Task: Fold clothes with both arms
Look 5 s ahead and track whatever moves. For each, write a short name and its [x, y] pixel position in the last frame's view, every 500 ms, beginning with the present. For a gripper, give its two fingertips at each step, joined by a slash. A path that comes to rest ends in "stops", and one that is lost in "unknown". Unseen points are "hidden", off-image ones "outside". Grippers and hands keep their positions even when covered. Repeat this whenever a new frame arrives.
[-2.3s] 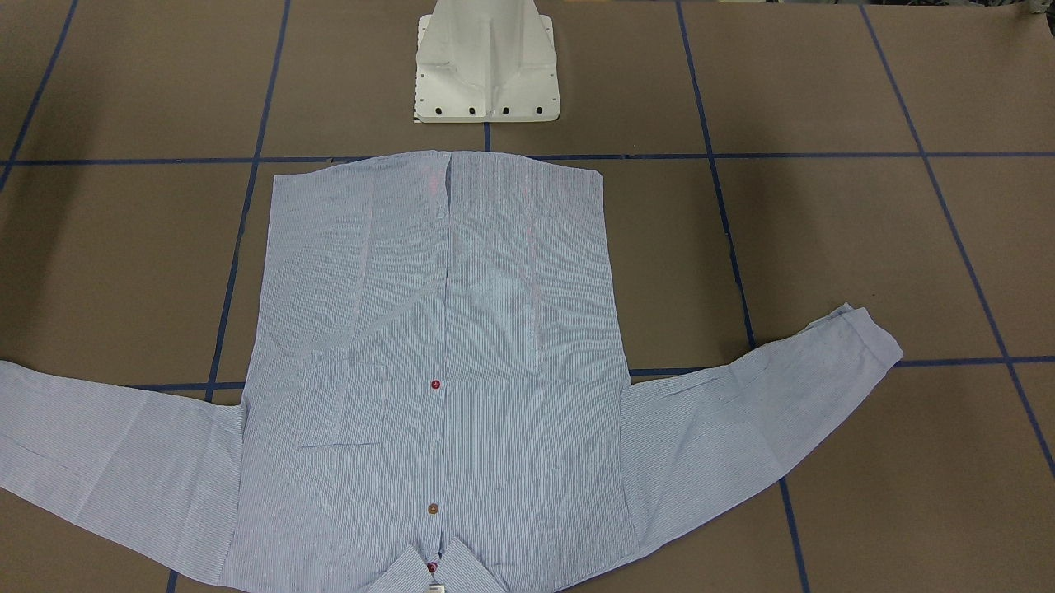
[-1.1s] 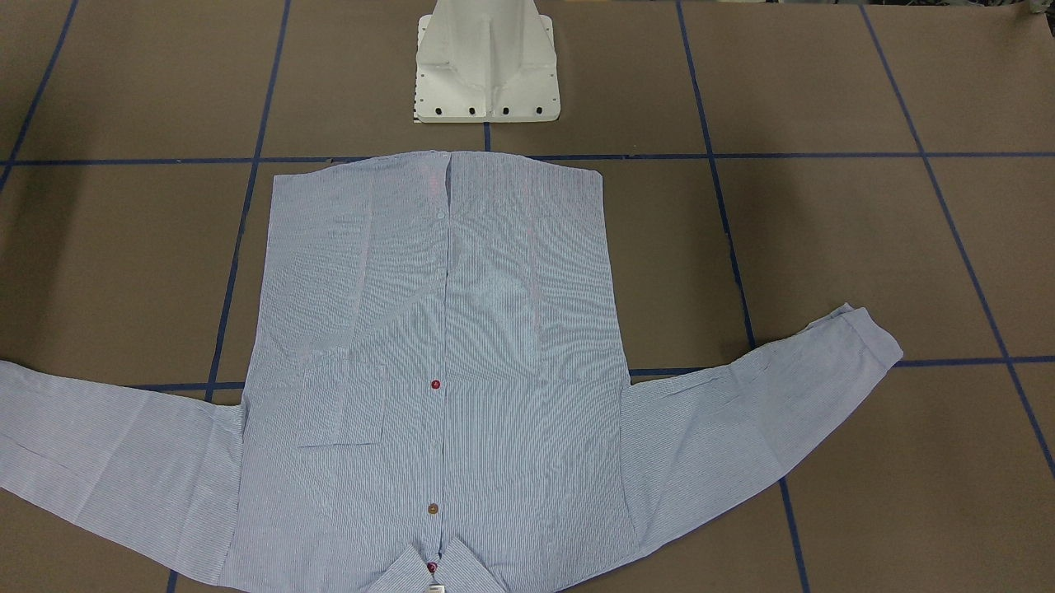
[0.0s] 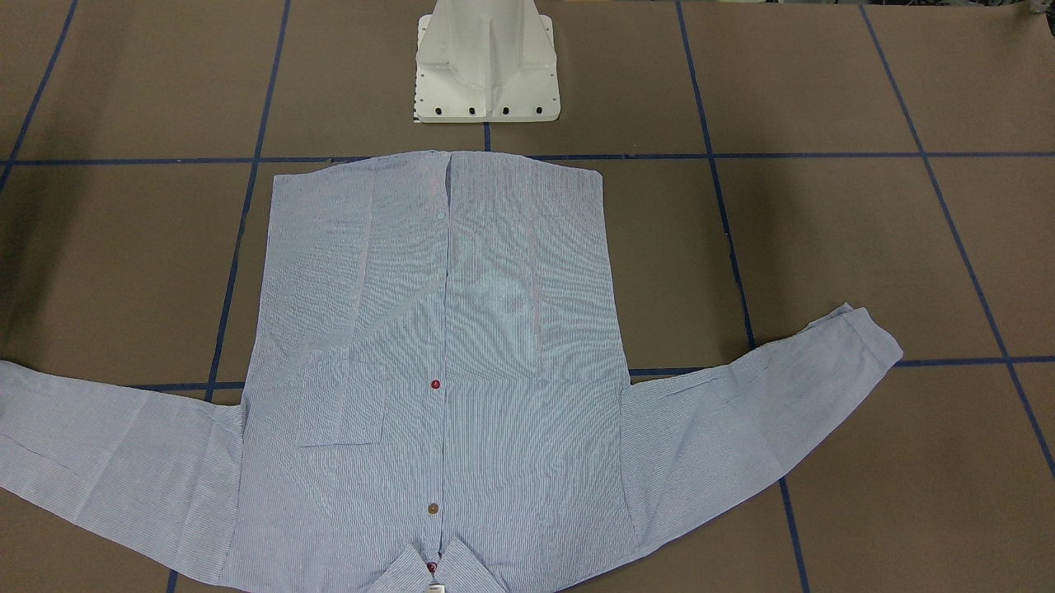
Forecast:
robot's right gripper: outside outside outside outside outside outside outside outside outside outside [19, 414]/[17, 415]

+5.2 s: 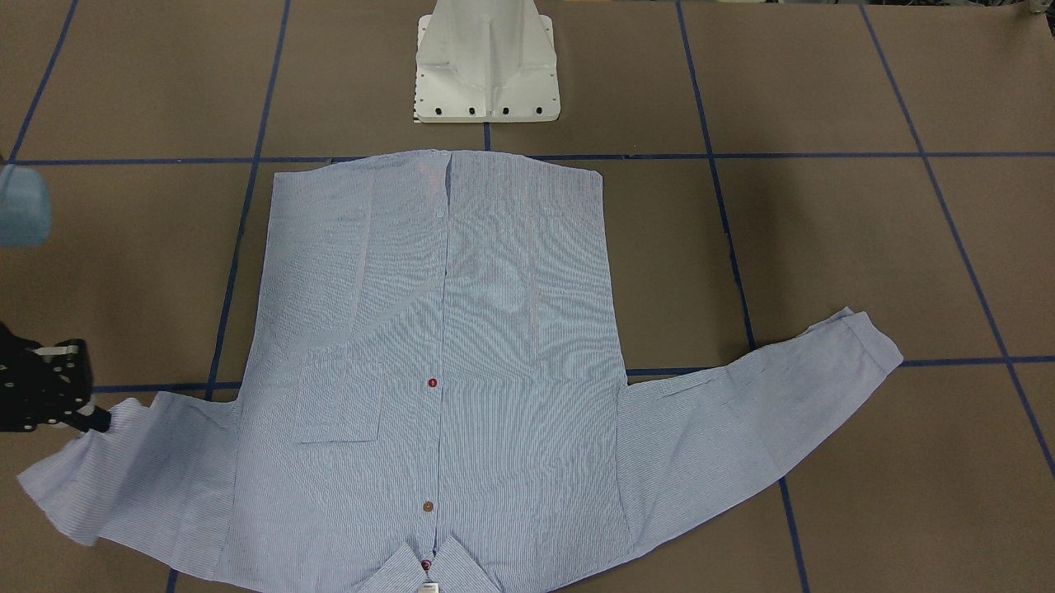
light blue striped shirt: [452, 395] [469, 391] [486, 387] stops
robot's right gripper: [100, 426]/[98, 428] [291, 436]/[289, 437] [378, 435]/[376, 436] [439, 422]/[437, 424] [507, 426]/[506, 427] [517, 427]/[514, 429] [548, 409]/[512, 433] [560, 406]/[503, 436] [525, 439]/[463, 453] [512, 445]/[451, 453] [524, 439]/[463, 448]

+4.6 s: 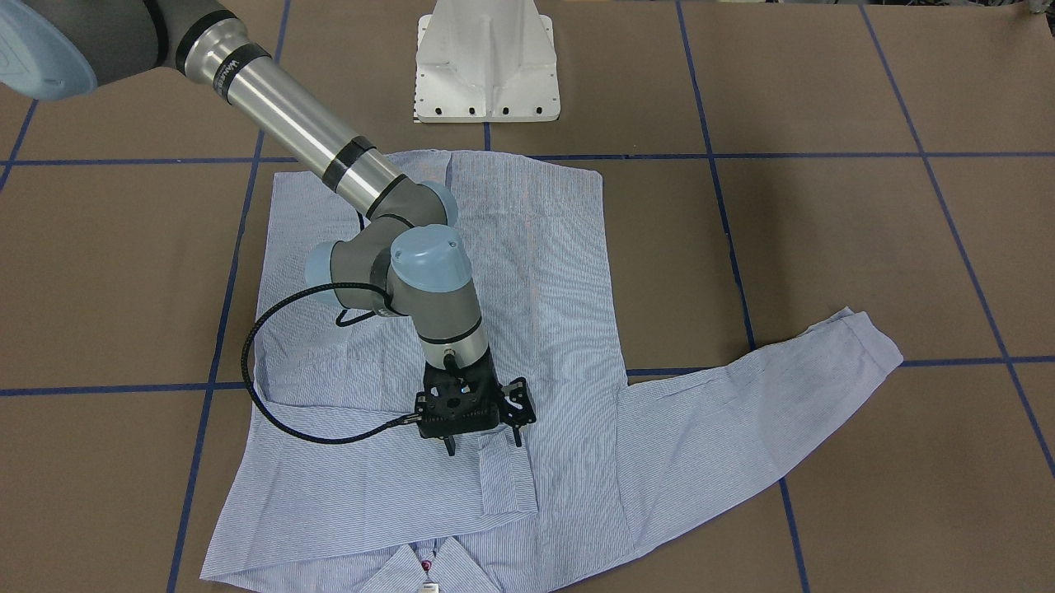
robot's left gripper: outside outside outside outside outside outside outside [1033, 287]/[982, 297] [927, 296]/[886, 314] [904, 309]/[864, 328] [890, 322]/[851, 340]
robot's right gripper: [516, 444]/[455, 452] [528, 437]/[468, 446] [550, 433]/[489, 444] [570, 440]/[508, 450] [610, 415]/[548, 427] [638, 390]/[574, 404] [596, 370]/[525, 378] [483, 363]/[406, 370] [353, 353]/[270, 364] [238, 330]/[151, 342] [193, 319]/[105, 332]

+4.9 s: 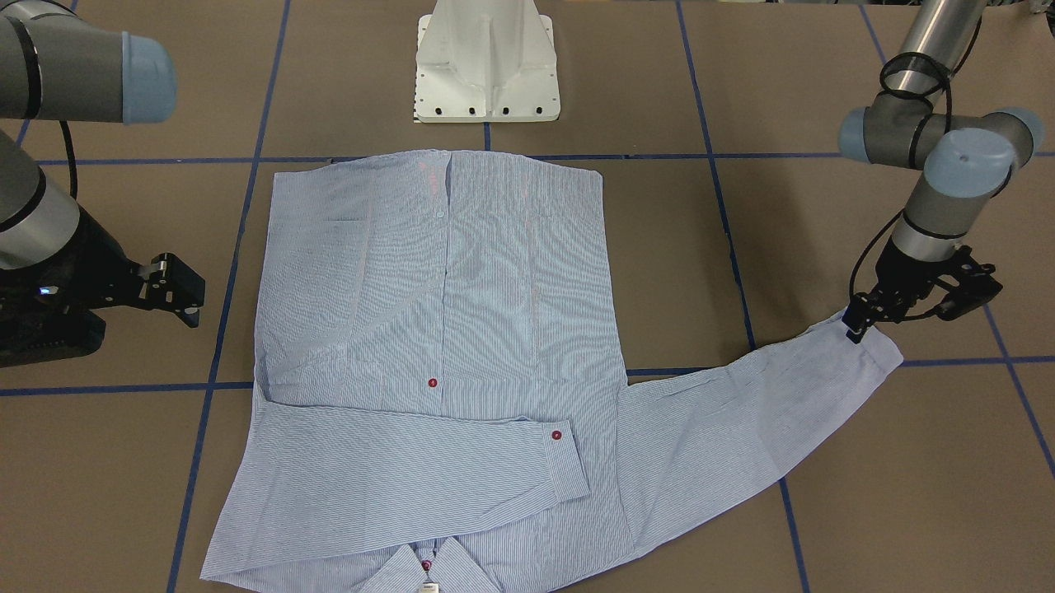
light blue striped shirt: [486, 387] [487, 387] [487, 387] [488, 387] [491, 388] [494, 389] [475, 386] [454, 383] [435, 381] stops
robot's left gripper: [892, 322]/[853, 340] [881, 325]/[848, 340] [874, 329]/[851, 339] [860, 335]/[859, 336] [863, 336]/[862, 336] [884, 348]/[883, 348] [824, 347]/[823, 347] [679, 347]/[677, 348] [539, 362]/[538, 362] [501, 379]/[500, 380] [449, 346]/[448, 346]
robot's right gripper: [196, 322]/[108, 334] [187, 314]/[101, 327] [178, 300]/[93, 312] [168, 281]/[86, 291] [170, 255]/[94, 261] [176, 239]/[107, 243] [180, 220]/[113, 225] [194, 205]/[131, 211] stops

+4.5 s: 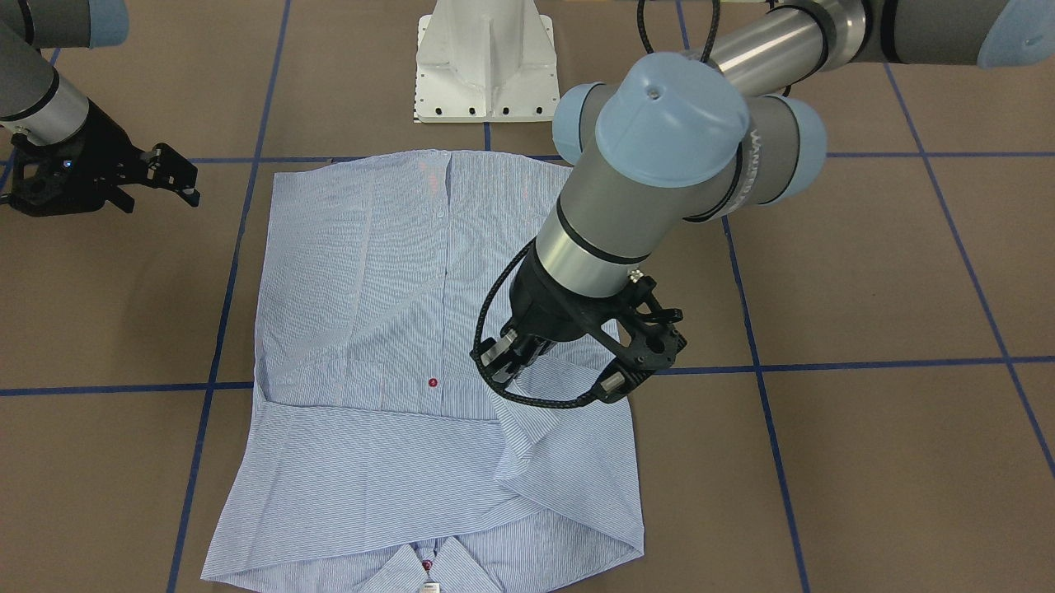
robot's left gripper: [501, 379]/[500, 380] [449, 345]/[448, 346] [433, 364]/[432, 364] [408, 369]/[407, 369] [382, 354]/[381, 354] [400, 352]/[399, 351] [380, 329]/[379, 329] [358, 309]/[331, 288] [363, 305]/[312, 264] [418, 316]/[364, 280] [558, 287]/[503, 255]
robot's right gripper: [196, 202]/[135, 208] [196, 205]/[136, 210] [196, 208]/[135, 213] [197, 210]/[136, 215] [198, 211]/[137, 217] [199, 211]/[138, 217] [199, 211]/[138, 216] [199, 211]/[138, 216] [201, 210]/[140, 215] [240, 204]/[183, 212] [291, 195]/[236, 202]

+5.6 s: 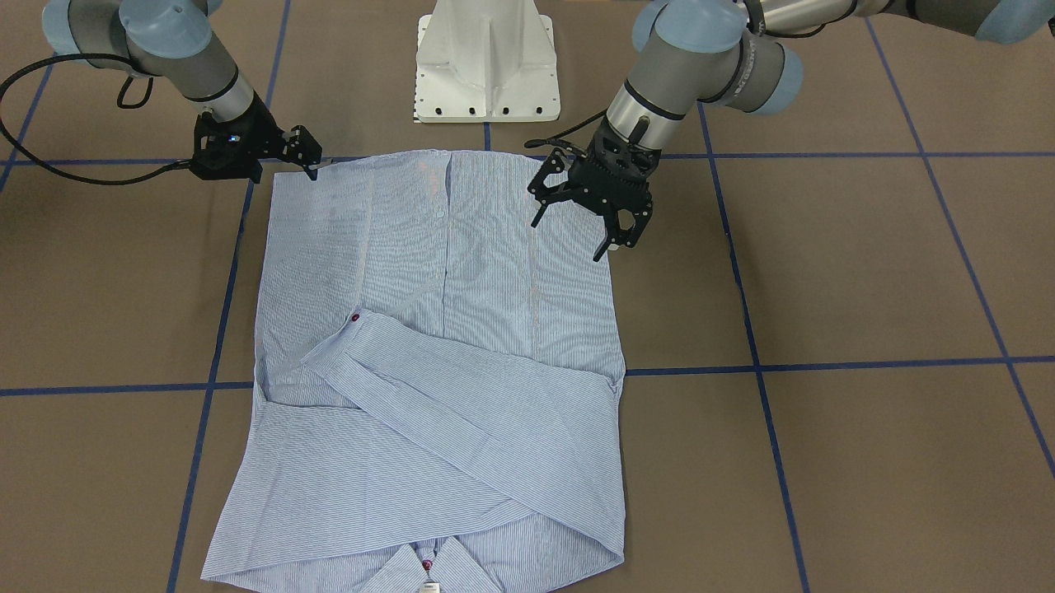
robot's left gripper: [592, 259]/[536, 227] [591, 256]/[535, 225] [591, 257]/[536, 225] [592, 257]/[536, 225] [594, 257]/[538, 226] [596, 258]/[541, 227] [623, 256]/[566, 235] [640, 207]/[586, 197] [614, 173]/[566, 174] [608, 174]/[567, 179] [606, 180]/[575, 184]
robot's right gripper: [313, 177]/[261, 180] [303, 174]/[255, 175] [298, 179]/[258, 179] [295, 178]/[262, 178] [291, 177]/[274, 177] [287, 176]/[286, 176] [292, 173]/[291, 173] [299, 171]/[298, 171] stops

